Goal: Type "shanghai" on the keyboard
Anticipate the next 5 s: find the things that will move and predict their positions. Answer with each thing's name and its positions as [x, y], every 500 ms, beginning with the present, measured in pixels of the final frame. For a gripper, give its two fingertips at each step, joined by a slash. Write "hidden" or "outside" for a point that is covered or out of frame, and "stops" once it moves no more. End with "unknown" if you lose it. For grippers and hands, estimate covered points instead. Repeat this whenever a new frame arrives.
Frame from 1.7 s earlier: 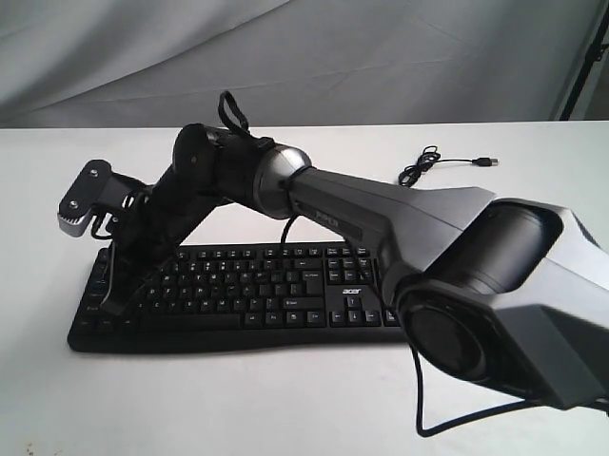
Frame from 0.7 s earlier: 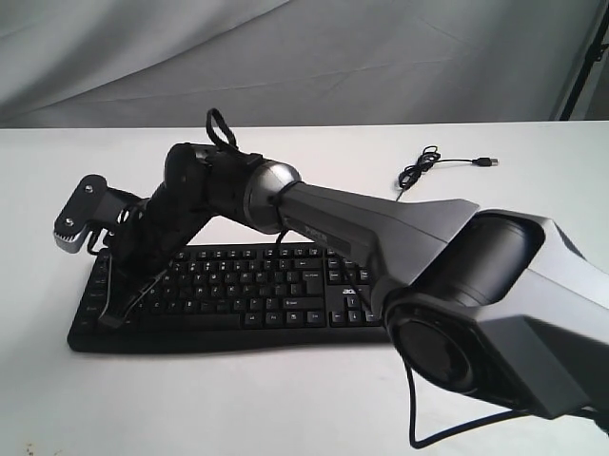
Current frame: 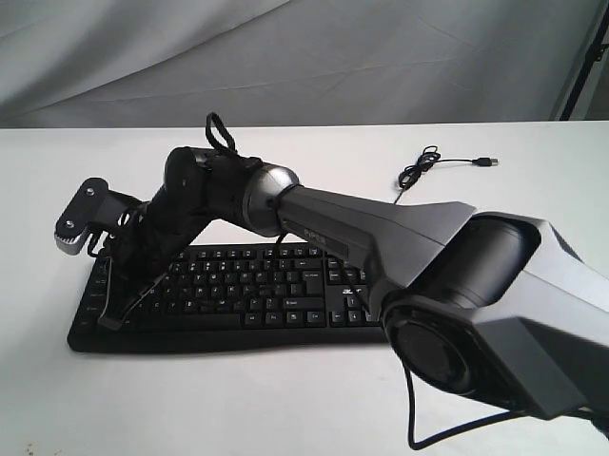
robot's right gripper: [110, 290]/[110, 290] [124, 267]/[124, 267] [193, 266]/[193, 266] [213, 266]/[213, 266] [221, 269]/[221, 269] [219, 269]/[219, 269] [219, 272]/[219, 272] [219, 274]/[219, 274] [215, 228]/[215, 228] [237, 214]/[237, 214] [323, 115]/[323, 115]

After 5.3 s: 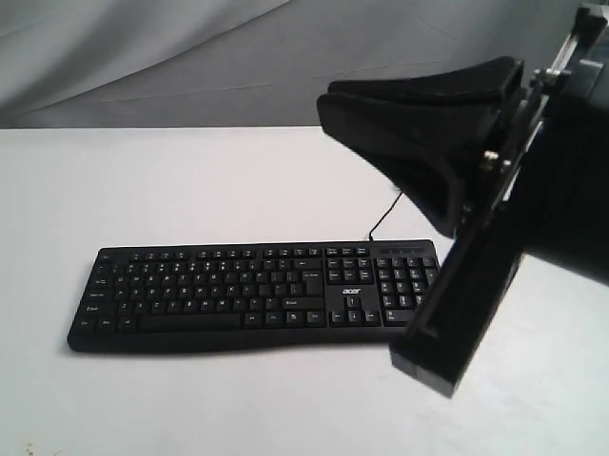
robot's right gripper: [337, 85]/[337, 85] outside outside outside outside outside outside outside outside outside outside

